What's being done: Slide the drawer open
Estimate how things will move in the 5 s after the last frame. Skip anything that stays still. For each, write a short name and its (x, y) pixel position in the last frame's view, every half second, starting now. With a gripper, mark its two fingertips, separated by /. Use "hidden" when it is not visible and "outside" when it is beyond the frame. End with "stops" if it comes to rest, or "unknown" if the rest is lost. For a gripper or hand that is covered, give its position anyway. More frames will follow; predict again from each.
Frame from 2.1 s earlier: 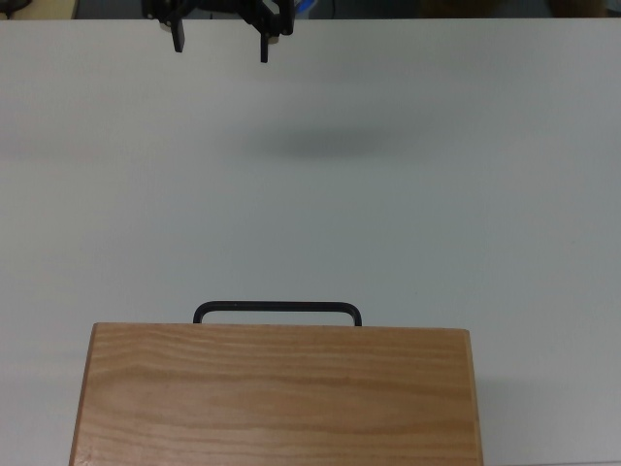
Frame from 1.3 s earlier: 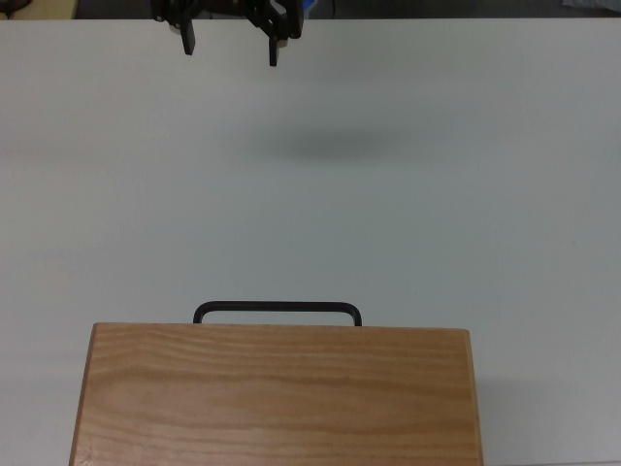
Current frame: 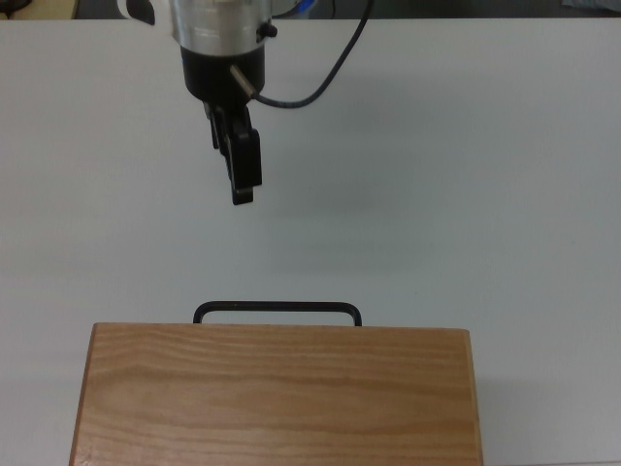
wooden drawer with black handle: (278, 443) (278, 443) (278, 443) (278, 443) (279, 436) (279, 419) (279, 373) (279, 308) (279, 256) (278, 231) (278, 216)
gripper: (224, 151)/(242, 202) (249, 212)/(263, 263) (259, 260)/(272, 311) (260, 289)/(273, 338) (265, 311)/(272, 334) (271, 300)/(275, 311) (268, 259)/(270, 265) (270, 201)/(272, 206) (270, 149)/(272, 154) (269, 125)/(271, 129) (270, 114)/(272, 118)

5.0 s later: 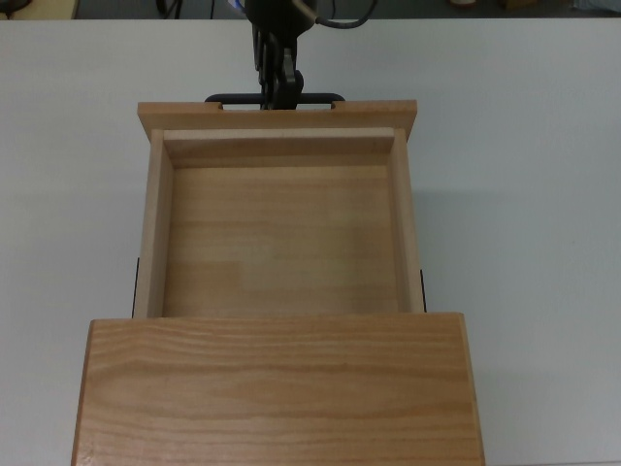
gripper: (270, 114)/(272, 118) (268, 78)/(282, 103) (249, 43)/(284, 83) (233, 15)/(304, 31) outside (216, 4)/(290, 2) (213, 12)/(287, 10) stops

